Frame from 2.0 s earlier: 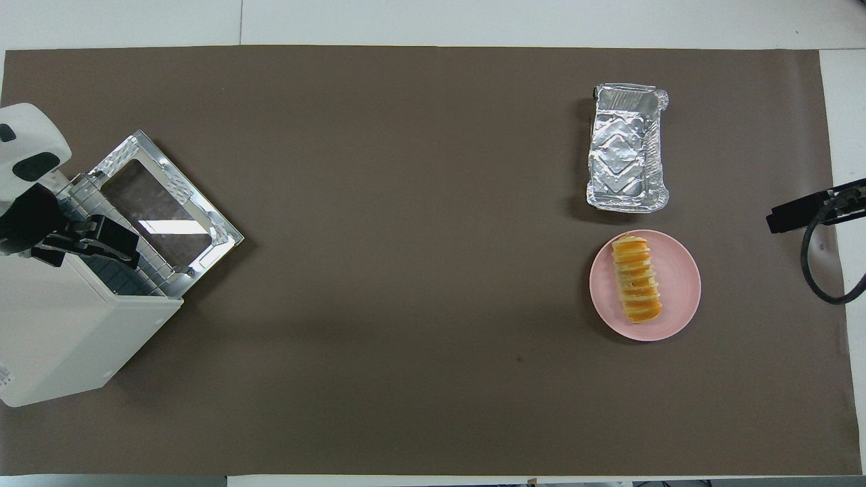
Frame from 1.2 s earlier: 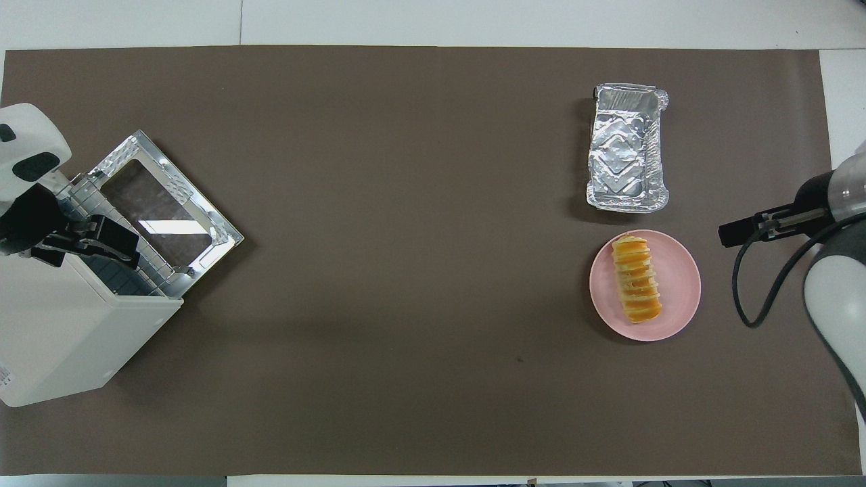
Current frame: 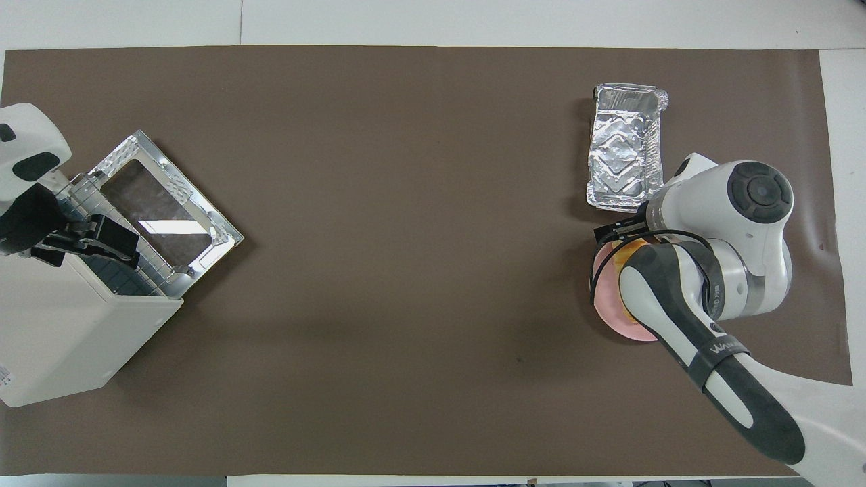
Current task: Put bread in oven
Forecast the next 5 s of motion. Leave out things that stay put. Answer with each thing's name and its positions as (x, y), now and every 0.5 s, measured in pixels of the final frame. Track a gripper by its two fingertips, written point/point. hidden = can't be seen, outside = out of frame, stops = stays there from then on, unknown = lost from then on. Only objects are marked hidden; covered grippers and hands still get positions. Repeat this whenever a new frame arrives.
golden ridged bread: (636, 279) (636, 279) (636, 279) (636, 279) (636, 279) (634, 278) (638, 276) (653, 268) (667, 211) (651, 151) (623, 136)
robot's right gripper: (650, 224)/(603, 235) (653, 230)/(607, 240) (655, 241)/(609, 251) (659, 250)/(612, 260) (655, 257)/(609, 268) (652, 256)/(608, 266) (637, 261)/(620, 264) (651, 251)/(644, 253) (665, 192)/(657, 194) (649, 134)/(642, 135) (627, 119)/(621, 119)

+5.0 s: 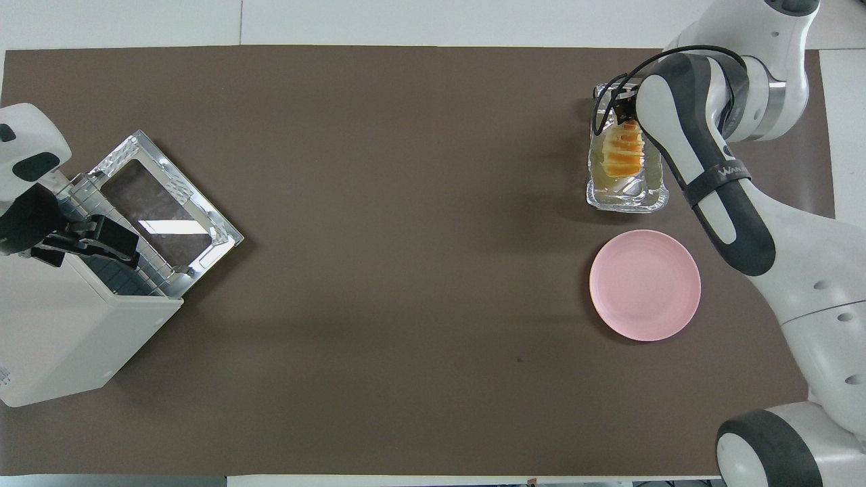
golden ridged bread: (622, 135) (617, 141) (621, 142) (621, 142) (621, 142) (619, 142) (606, 130) (492, 132) (410, 191) (375, 226) (369, 236)
aluminium foil tray: (628, 147) (629, 150) (629, 150) (629, 150) (629, 151) (630, 151) (620, 135) (497, 141) (412, 202) (376, 238) (371, 249)
robot's right gripper: (626, 119)/(620, 119) (627, 125)/(606, 124) (688, 121)/(639, 118) (691, 162)/(645, 162) (678, 177)/(651, 178) (656, 177)/(656, 177) (656, 159)/(655, 159) (532, 173)/(531, 173) (442, 232)/(441, 232) (410, 261)/(409, 261) (407, 273)/(394, 273)

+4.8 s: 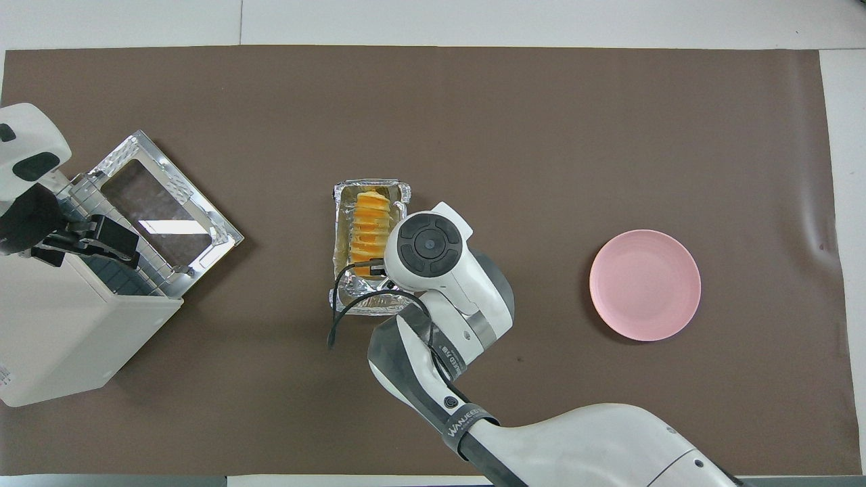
golden ridged bread: (369, 234) (369, 238) (369, 238) (369, 238) (369, 238) (369, 238) (369, 238) (367, 236) (254, 210) (143, 201) (102, 217)
aluminium foil tray: (371, 248) (371, 250) (371, 250) (371, 250) (371, 250) (371, 250) (372, 250) (371, 247) (260, 222) (149, 211) (107, 220)
robot's left gripper: (130, 259)/(59, 258) (130, 259)/(59, 258) (136, 260)/(65, 258) (168, 234)/(94, 237) (375, 210)/(321, 217) (425, 233)/(377, 239) (428, 243)/(397, 249) (410, 243)/(409, 243) (313, 196)/(312, 196) (173, 175)/(172, 176) (136, 193)/(135, 194)
robot's right gripper: (406, 269)/(405, 269) (419, 270)/(381, 269) (539, 195)/(482, 186) (701, 163)/(640, 165) (814, 219)/(744, 228) (848, 234)/(771, 244) stops

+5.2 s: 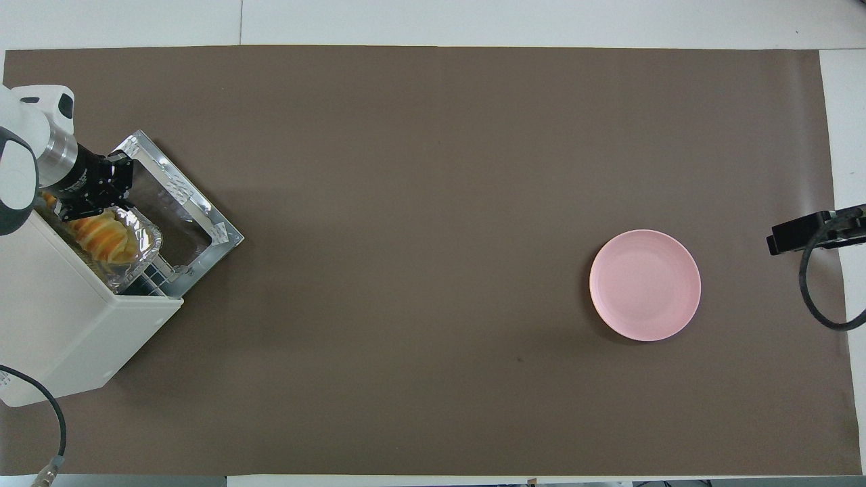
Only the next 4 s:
robot's left gripper: (125, 201)/(124, 202) (120, 221)/(120, 221) (133, 213)/(109, 229) (132, 176)/(82, 210) (65, 222)/outside (96, 246)/(24, 258) (111, 246)/(38, 254) (123, 247)/(51, 249) (131, 239)/(60, 239)

